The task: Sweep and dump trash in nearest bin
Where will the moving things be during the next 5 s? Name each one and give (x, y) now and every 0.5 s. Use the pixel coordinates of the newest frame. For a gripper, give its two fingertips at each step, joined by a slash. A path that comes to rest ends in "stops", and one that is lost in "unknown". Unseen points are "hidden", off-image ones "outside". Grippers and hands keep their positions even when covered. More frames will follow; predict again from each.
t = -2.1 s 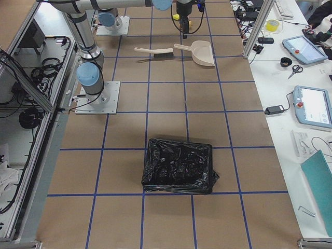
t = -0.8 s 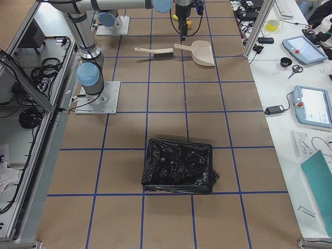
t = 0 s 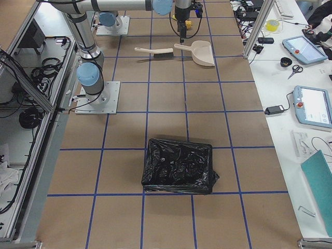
beige dustpan: (200, 52) (200, 52) (200, 52) (200, 52) (200, 52) (200, 52) (200, 52) (202, 50) (205, 48) (208, 46) (208, 32)
robot's left gripper: outside outside outside/(200, 3) (204, 16)/(204, 22) (201, 30)/(201, 36) (192, 40)/(191, 47) (185, 44)/(184, 51) (181, 47)/(180, 53) (181, 49)/(180, 52) (185, 45)/(185, 47) (197, 25)/(196, 27)
robot's right gripper: (180, 32)/(182, 42) (180, 35)/(181, 45) (176, 37)/(177, 47) (168, 34)/(169, 44) (156, 36)/(158, 45) (147, 41)/(149, 49) (145, 45)/(146, 53) (144, 47)/(145, 54) (143, 50)/(144, 56) (143, 53)/(143, 55) (145, 51)/(145, 52)

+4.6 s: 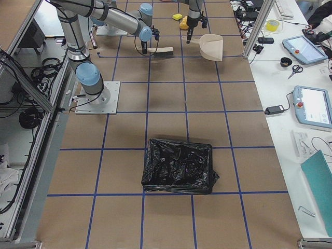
beige hand brush with black bristles: (157, 51) (157, 51) (157, 51) (157, 51) (159, 49) (163, 45) (167, 41) (169, 37) (170, 33) (174, 30) (178, 27)
beige dustpan: (209, 46) (207, 28) (206, 11) (199, 1) (190, 1) (188, 2) (185, 4) (184, 5) stops
robot's left gripper: (188, 42)/(187, 44) (197, 19)/(197, 22) outside outside outside outside outside outside outside stops
robot's right gripper: (143, 53)/(143, 54) (145, 51)/(146, 52) (145, 49)/(146, 54) (146, 48)/(146, 54) (146, 49)/(146, 53) (147, 49)/(147, 51) (153, 39)/(153, 41) (160, 32)/(159, 34) (157, 24)/(157, 26) (163, 18)/(162, 20) (166, 22)/(165, 24)

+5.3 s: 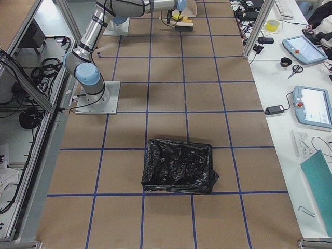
beige hand brush with black bristles: (180, 25) (183, 22) (184, 19) (184, 16) (184, 14) (184, 11) (185, 6) (189, 7) (192, 14) (188, 15) (183, 13)
yellow sponge: (177, 17) (177, 17) (176, 16) (176, 16) (178, 14) (181, 13) (182, 12) (182, 12) (182, 12) hidden hidden
orange-brown food lump: (187, 22) (189, 19) (190, 16) (190, 13) (190, 12) (190, 11) (190, 13) (189, 14) (189, 15) (190, 13) (190, 10)
small golden bread piece: (185, 18) (185, 15) hidden hidden hidden hidden hidden (184, 9) hidden hidden hidden
robot's right gripper: (169, 22)/(168, 24) (171, 19)/(171, 21) (172, 17)/(171, 19) (172, 10)/(171, 13) (173, 5)/(172, 8) outside/(171, 1) outside (176, 2)/(175, 5) (181, 12)/(181, 14) (177, 12)/(176, 15) (172, 7)/(171, 10)

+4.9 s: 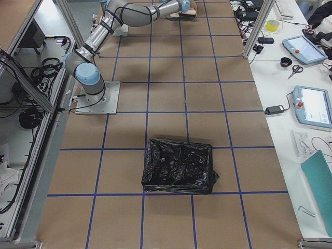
beige hand brush with black bristles: (184, 13) (182, 11) (181, 9) hidden hidden hidden hidden (175, 40) (166, 46) (159, 49) (156, 49)
beige dustpan: (184, 8) (184, 8) (184, 8) (184, 8) (184, 8) (185, 6) (187, 5) (188, 3) hidden hidden hidden
orange-brown food lump: (190, 10) (190, 9) (190, 9) (190, 9) (190, 10) (192, 8) (193, 6) (195, 4) hidden hidden hidden
robot's right gripper: (173, 9)/(172, 12) (171, 3)/(170, 6) (170, 1)/(170, 4) outside outside outside (177, 13)/(176, 16) (167, 33)/(167, 35) (153, 44)/(152, 46) (146, 46)/(146, 48) (143, 48)/(143, 50)

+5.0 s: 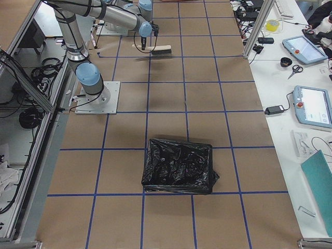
beige dustpan: hidden hidden hidden hidden hidden hidden hidden (209, 1) (208, 10) (207, 23) (205, 35)
robot's left gripper: outside outside outside outside outside outside outside outside (197, 0)/(195, 2) (192, 17)/(191, 19) (185, 30)/(185, 32)
robot's right gripper: (143, 48)/(143, 50) (143, 51)/(143, 54) (144, 51)/(144, 55) (144, 48)/(144, 56) (149, 41)/(149, 49) (163, 36)/(164, 45) (178, 37)/(179, 46) (179, 34)/(179, 43) (183, 33)/(183, 44) (183, 37)/(182, 47) (182, 36)/(182, 46)

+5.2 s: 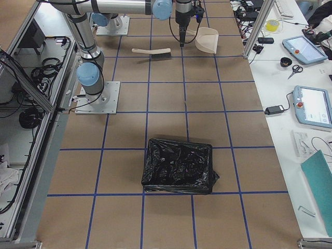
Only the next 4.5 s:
beige dustpan: (205, 39) (201, 46) (199, 49) (197, 52) (196, 53) stops
robot's left gripper: (183, 34)/(183, 36) (181, 40)/(181, 42) (179, 43)/(179, 46) (178, 45)/(178, 48) (177, 46)/(177, 49) (178, 45)/(177, 49) (182, 34)/(183, 41) (190, 11)/(192, 17) outside outside

